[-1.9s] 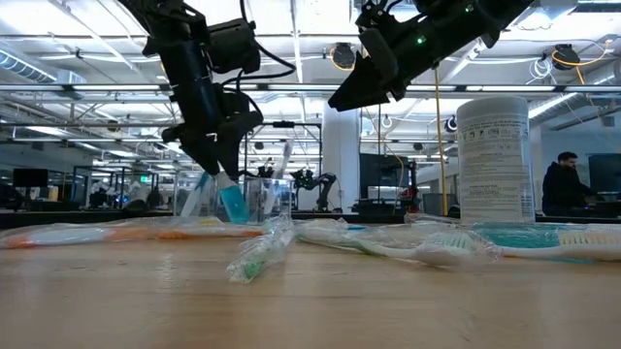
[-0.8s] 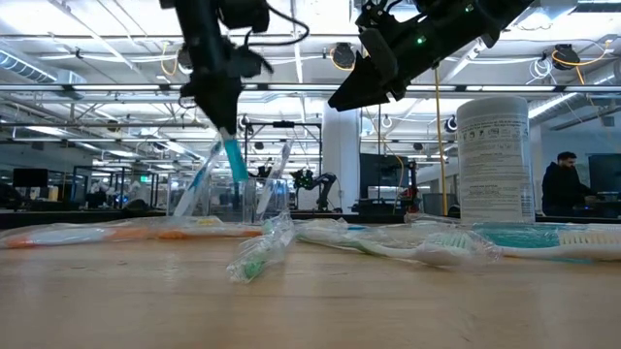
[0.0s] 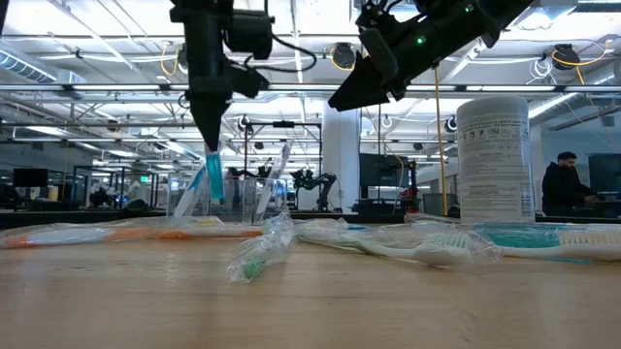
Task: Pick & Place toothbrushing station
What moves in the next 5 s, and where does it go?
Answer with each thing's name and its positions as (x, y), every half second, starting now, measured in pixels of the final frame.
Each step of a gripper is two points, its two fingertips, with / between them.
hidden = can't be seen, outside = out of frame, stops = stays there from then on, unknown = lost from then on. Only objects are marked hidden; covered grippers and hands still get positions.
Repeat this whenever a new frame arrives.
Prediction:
small teal mouthwash bottle: (214, 173) (217, 193) (213, 193) stops
wrapped orange toothbrush: (109, 233) (109, 233) (109, 233) (109, 233) (109, 233) (109, 233) (118, 232) (144, 197) (177, 104) (177, 122) (182, 141)
robot's left gripper: (211, 152)/(211, 152) (209, 169)/(208, 171) (206, 152)/(203, 153) (191, 84)/(191, 80) (180, 102)/(183, 90) (180, 201)/(188, 199) (177, 236)/(188, 237) (200, 207)/(201, 206) (206, 67)/(208, 67) (182, 107)/(185, 106) (183, 116)/(188, 116)
robot's right gripper: (331, 103)/(338, 107) (332, 103)/(339, 107) (332, 103)/(339, 107) (331, 103)/(336, 108) (344, 121)/(344, 127) (356, 139)/(355, 143) (355, 138)/(354, 143) (354, 137)/(353, 141) (327, 129)/(333, 132) stops

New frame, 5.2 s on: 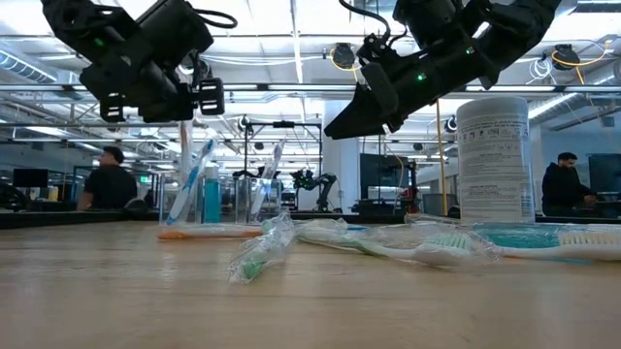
wrapped orange toothbrush: (185, 145) (188, 149) (193, 160) (173, 197) (163, 222) (164, 222) (168, 212) (177, 187) (184, 168) stops
robot's left gripper: (182, 116)/(186, 115) (201, 131)/(205, 132) (196, 127)/(210, 129) (197, 111)/(211, 110) (183, 167)/(195, 164) (197, 211)/(208, 207) (196, 218)/(204, 216) (198, 213)/(198, 213) (200, 128)/(200, 128) (205, 89)/(205, 89) (178, 120)/(178, 120)

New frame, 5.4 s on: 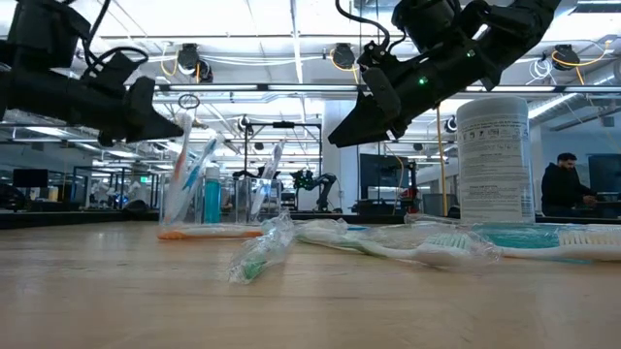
wrapped blue toothbrush: (393, 230) (393, 230) (393, 230) (393, 230) (394, 230) (394, 229) (350, 191) (290, 142) (287, 139) (274, 160) (271, 166)
robot's left gripper: (183, 132)/(184, 132) (177, 145)/(183, 142) (195, 105)/(194, 90) (188, 56)/(183, 38) (189, 57)/(184, 39) (189, 59)/(186, 43) stops
robot's right gripper: (332, 138)/(338, 142) (345, 155)/(351, 157) (366, 155)/(371, 160) (376, 182)/(376, 189) (406, 212)/(402, 217) (425, 230)/(420, 232) (373, 179)/(372, 179) (331, 100)/(329, 97) (330, 109)/(328, 107) (296, 135)/(293, 133) (282, 134)/(274, 120)

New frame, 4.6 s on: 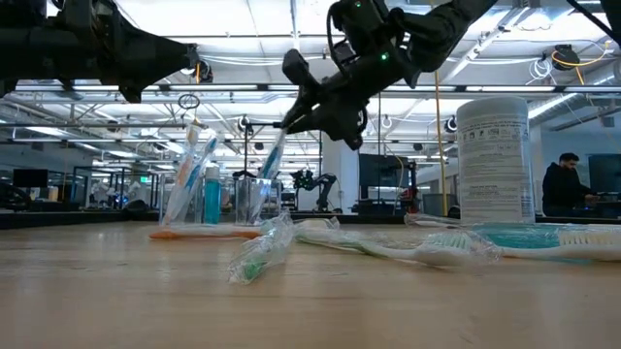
wrapped blue toothbrush: (271, 166) (271, 166) (286, 168) stops
robot's left gripper: (189, 57)/(186, 46) (189, 57)/(186, 46) (189, 59)/(186, 45) outside (148, 50)/(120, 15) (1, 179)/outside outside outside outside outside outside
robot's right gripper: (288, 129)/(284, 125) (279, 135)/(272, 118) (259, 95)/(262, 84) (260, 89)/(270, 86) (269, 117)/(275, 113) (266, 114)/(274, 111) (260, 102)/(267, 100) (258, 96)/(265, 95) stops

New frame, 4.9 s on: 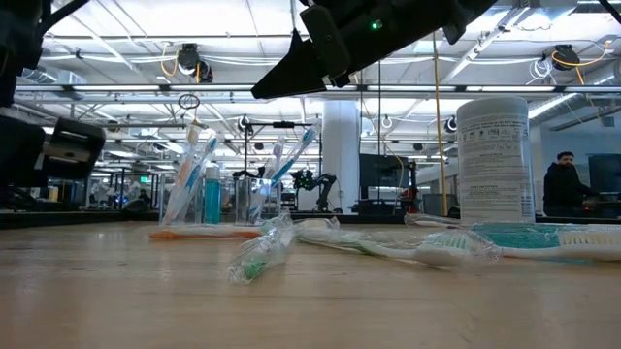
small teal mouthwash bottle: (212, 195) (212, 195) (212, 195) (212, 195) (212, 195) (212, 195) (212, 195) (212, 195) (212, 195) (219, 195) (229, 196)
small teal mouthwash bottle: hidden hidden hidden hidden hidden (210, 119) (220, 139) (230, 159) (226, 170) (234, 175) (242, 192)
robot's left gripper: outside outside outside outside (55, 197)/(10, 200) (222, 86)/(209, 95) (234, 114)/(222, 122) (232, 142)/(219, 147) (231, 152)/(217, 156) (233, 158)/(220, 163) (237, 155)/(224, 162)
robot's right gripper: (257, 94)/(265, 95) (257, 94)/(265, 95) (257, 94)/(265, 95) (257, 94)/(265, 95) (271, 106)/(277, 105) (340, 148)/(341, 145) (331, 132)/(332, 128) stops

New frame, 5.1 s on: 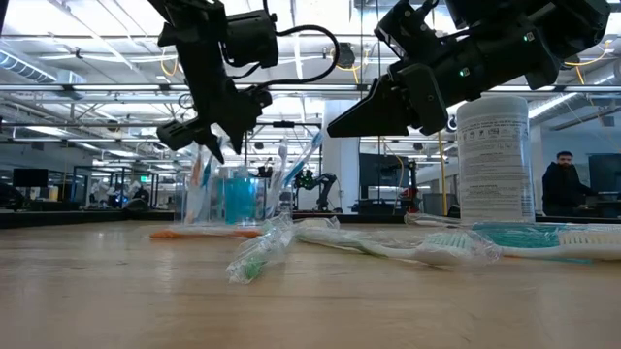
robot's left gripper: (239, 154)/(224, 163) (243, 151)/(224, 165) (227, 88)/(224, 92) (191, 63)/(187, 41) (253, 134)/(248, 114) (253, 231)/(278, 206) (279, 239)/(299, 222) (294, 226)/(297, 224) (305, 210)/(306, 209) (291, 219)/(292, 218) (286, 223)/(292, 216)
robot's right gripper: (331, 131)/(333, 128) (331, 131)/(333, 128) (325, 118)/(330, 120) (332, 135)/(338, 140) (335, 142)/(340, 145) (338, 147)/(342, 149) stops

